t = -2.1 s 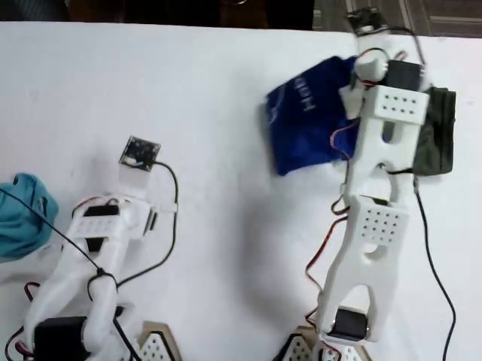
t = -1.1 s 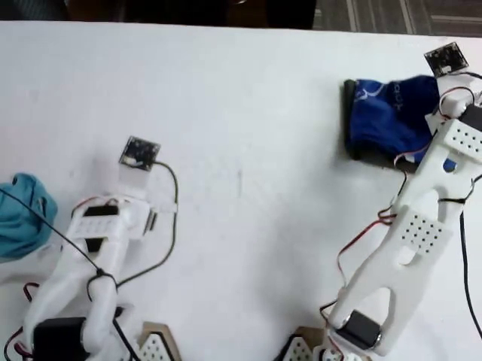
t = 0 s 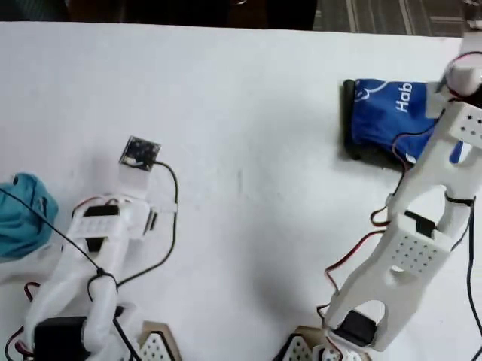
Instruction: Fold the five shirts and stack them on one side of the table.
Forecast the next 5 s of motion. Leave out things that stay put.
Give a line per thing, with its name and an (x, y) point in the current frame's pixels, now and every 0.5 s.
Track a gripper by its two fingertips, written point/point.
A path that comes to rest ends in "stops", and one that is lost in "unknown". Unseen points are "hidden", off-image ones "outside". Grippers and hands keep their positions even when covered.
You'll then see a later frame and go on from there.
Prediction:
teal shirt: (24, 217) (24, 217) (24, 217) (24, 217) (24, 217) (24, 217) (75, 202) (127, 188) (127, 188) (120, 188) (113, 190)
red shirt: hidden hidden hidden hidden hidden hidden hidden (50, 153) (51, 153) (29, 144) (21, 144)
left gripper: (139, 224)/(133, 223) (139, 224)/(133, 223) (139, 224)/(133, 223) (102, 218)/(89, 218) (57, 206)/(32, 209) (71, 191)/(41, 194) (119, 164)/(90, 159) (167, 137)/(139, 125) (78, 173)/(50, 168) outside outside
right gripper: (438, 105)/(458, 109) (368, 149)/(387, 149) (327, 211)/(342, 209) (319, 231)/(331, 229) (318, 231)/(330, 229) (318, 231)/(330, 229) (318, 231)/(330, 229) (318, 231)/(330, 229) (318, 231)/(330, 229) (318, 232)/(330, 229) (290, 222)/(303, 216)

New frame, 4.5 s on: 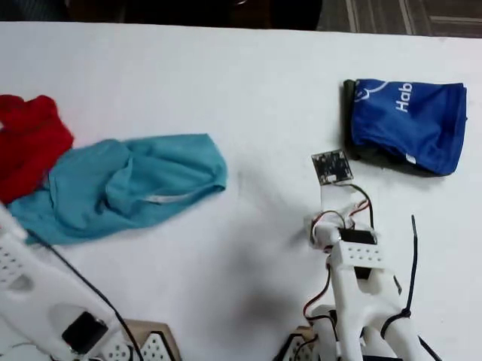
teal shirt: (120, 188) (113, 190) (108, 191) (108, 191) (107, 191) (105, 185) (143, 170) (195, 169) (203, 171) (205, 170) (208, 170)
red shirt: (29, 144) (21, 144) (15, 144) (15, 144) (15, 144) (16, 145) (19, 149) stops
left gripper: outside outside outside outside outside outside outside (117, 193)/(90, 175) (140, 222)/(115, 204) (155, 245)/(138, 231) (154, 250)/(148, 244)
right gripper: (318, 232)/(330, 229) (290, 222)/(303, 216) (248, 218)/(262, 206) (158, 231)/(170, 213) (111, 228)/(121, 212) (136, 190)/(141, 185) (224, 117)/(230, 113) (302, 124)/(308, 120) (325, 152)/(330, 148) (330, 158)/(336, 153) (332, 159)/(337, 154)

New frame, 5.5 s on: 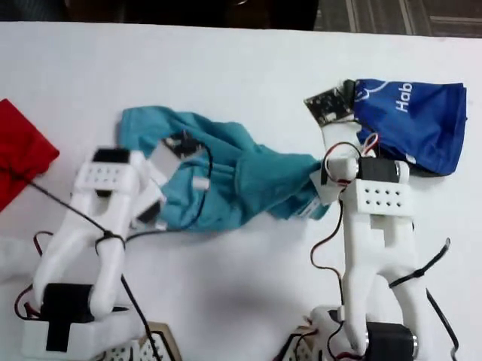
teal shirt: (215, 174) (218, 162) (222, 180) (226, 199) (225, 199) (222, 202) (222, 201) (222, 200) (251, 165) (260, 141) (246, 155)
left gripper: (145, 223)/(139, 217) (139, 180)/(133, 175) (131, 182)/(125, 176) (123, 183)/(117, 178) (123, 186)/(117, 180) (124, 193)/(118, 187) (124, 193)/(118, 187) (124, 193)/(118, 187) (120, 144)/(115, 138) (117, 129)/(112, 124) (131, 174)/(121, 165)
right gripper: (321, 171)/(326, 167) (324, 163)/(329, 159) (314, 191)/(326, 182) (304, 218)/(322, 206) (279, 212)/(297, 200) (264, 205)/(282, 194) (262, 201)/(274, 193) (261, 197)/(267, 193) (326, 125)/(332, 121) (345, 78)/(352, 74) (339, 101)/(346, 97)

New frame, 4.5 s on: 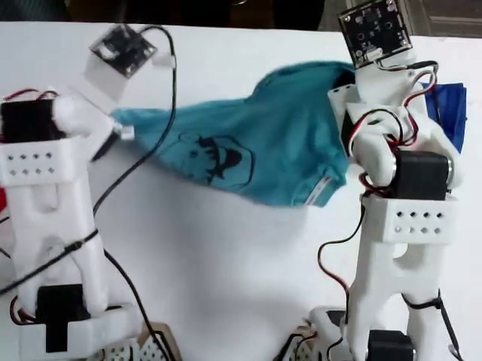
teal shirt: (260, 141) (246, 155) (232, 169) (218, 183) (221, 179) (224, 175) stops
left gripper: (117, 129)/(112, 124) (131, 174)/(121, 165) (144, 220)/(129, 206) (158, 265)/(138, 247) (153, 239)/(133, 226) (149, 213)/(129, 205) (155, 213)/(133, 207) (171, 223)/(146, 219) (170, 223)/(142, 219) (149, 220)/(142, 218) (155, 219)/(136, 214)
right gripper: (345, 78)/(352, 74) (339, 101)/(346, 97) (332, 123)/(339, 119) (326, 145)/(332, 141) (326, 146)/(332, 142) (327, 147)/(333, 143) (325, 147)/(331, 144) (321, 147)/(327, 144) (321, 147)/(327, 144) (318, 154)/(324, 150) (318, 152)/(324, 149)

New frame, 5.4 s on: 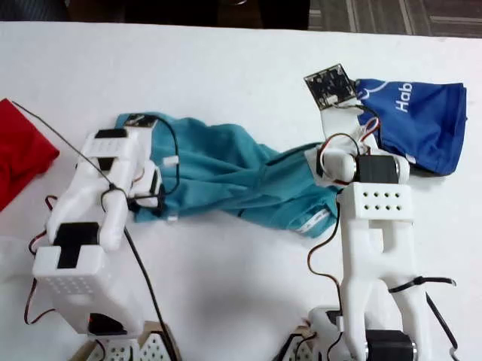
teal shirt: (224, 175) (226, 174) (235, 171) (245, 180) (254, 189) (264, 198) (264, 205) (266, 224) (258, 211) (249, 185) (245, 174)
left gripper: (158, 216)/(134, 211) (145, 215)/(138, 212) (142, 187)/(136, 184) (116, 172)/(109, 168) (91, 158)/(83, 153) (65, 143)/(56, 137) (53, 136)/(43, 128) (46, 138)/(35, 131) (84, 137)/(75, 131) (126, 113)/(119, 110) (131, 95)/(125, 92)
right gripper: (318, 152)/(324, 148) (317, 150)/(323, 146) (323, 141)/(329, 137) (361, 154)/(369, 151) (400, 167)/(409, 164) (438, 180)/(449, 178) (452, 194)/(463, 193) (464, 247)/(476, 248) (426, 166)/(439, 165) (370, 69)/(382, 64) (348, 56)/(357, 53)

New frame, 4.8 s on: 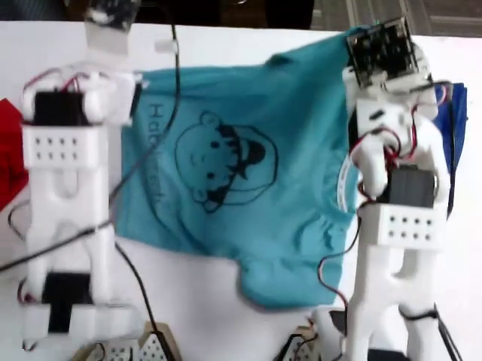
teal shirt: (247, 171) (243, 178) (238, 186) (237, 191) (237, 196) (236, 199) (233, 200) (231, 200) (231, 200) (227, 199) (226, 199)
left gripper: (131, 88)/(124, 85) (132, 106)/(125, 103) (132, 124)/(126, 121) (129, 155)/(123, 151) (125, 188)/(119, 184) (125, 213)/(118, 209) (119, 199)/(106, 192) (134, 161)/(111, 153) (145, 154)/(123, 150) (123, 149)/(113, 148) (121, 152)/(114, 151)
right gripper: (357, 44)/(367, 40) (335, 75)/(343, 72) (313, 107)/(320, 103) (310, 146)/(316, 142) (312, 186)/(318, 182) (312, 221)/(318, 216) (311, 225)/(322, 217) (303, 191)/(322, 179) (290, 178)/(309, 166) (298, 160)/(307, 155) (289, 152)/(296, 148)

